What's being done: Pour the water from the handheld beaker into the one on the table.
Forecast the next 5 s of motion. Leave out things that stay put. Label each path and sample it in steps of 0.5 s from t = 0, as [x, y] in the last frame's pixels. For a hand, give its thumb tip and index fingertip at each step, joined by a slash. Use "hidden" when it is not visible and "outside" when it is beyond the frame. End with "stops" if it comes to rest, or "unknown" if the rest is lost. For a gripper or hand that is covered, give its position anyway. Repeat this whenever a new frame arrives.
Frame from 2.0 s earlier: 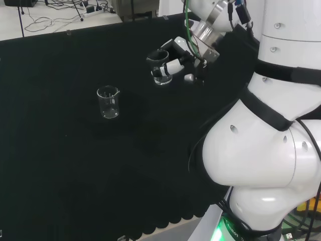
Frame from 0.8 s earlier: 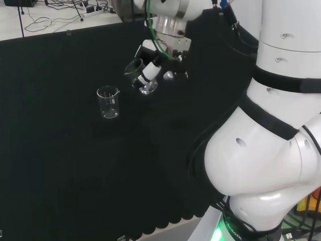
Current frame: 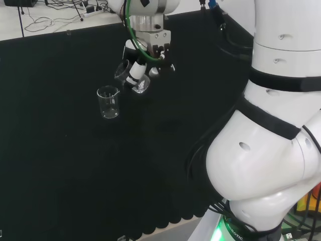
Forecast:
clear glass beaker: [132, 77] [130, 78] [129, 79] [128, 79] [128, 79] [128, 79] [127, 79] [126, 79] [125, 79] stops
white and black robot hand: [126, 87]/[123, 70] [125, 88]/[121, 71] [125, 90]/[120, 73] [124, 90]/[120, 73] [124, 91]/[120, 73] [124, 90]/[119, 73] [123, 90]/[118, 73] [122, 90]/[117, 73] [121, 90]/[117, 73] stops

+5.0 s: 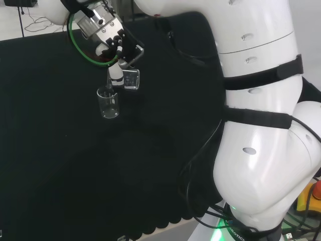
clear glass beaker: [123, 78] [123, 78] [122, 78] [122, 78] [121, 79] [120, 80] [119, 80] [118, 80] [117, 80] stops
white and black robot hand: [119, 89]/[115, 73] [119, 89]/[114, 73] [118, 89]/[114, 73] [118, 88]/[113, 73] [117, 90]/[112, 74] [116, 91]/[111, 75] [115, 91]/[110, 75] [114, 92]/[109, 76] [114, 92]/[108, 76] stops

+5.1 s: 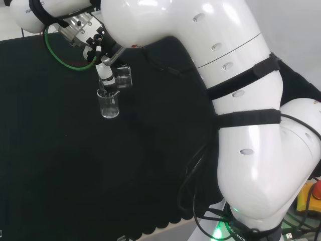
clear glass beaker: [115, 78] [116, 77] [117, 76] [118, 76] [118, 76] [118, 75] [117, 75] [118, 72] [120, 69] [126, 65] [131, 63]
white and black robot hand: [112, 90]/[107, 74] [113, 89]/[108, 73] [114, 87]/[109, 71] [115, 87]/[109, 71] [115, 87]/[109, 71] [114, 87]/[109, 71] [114, 86]/[109, 70] [114, 83]/[109, 67] [116, 80]/[112, 63] [122, 76]/[119, 59] [126, 73]/[123, 56]

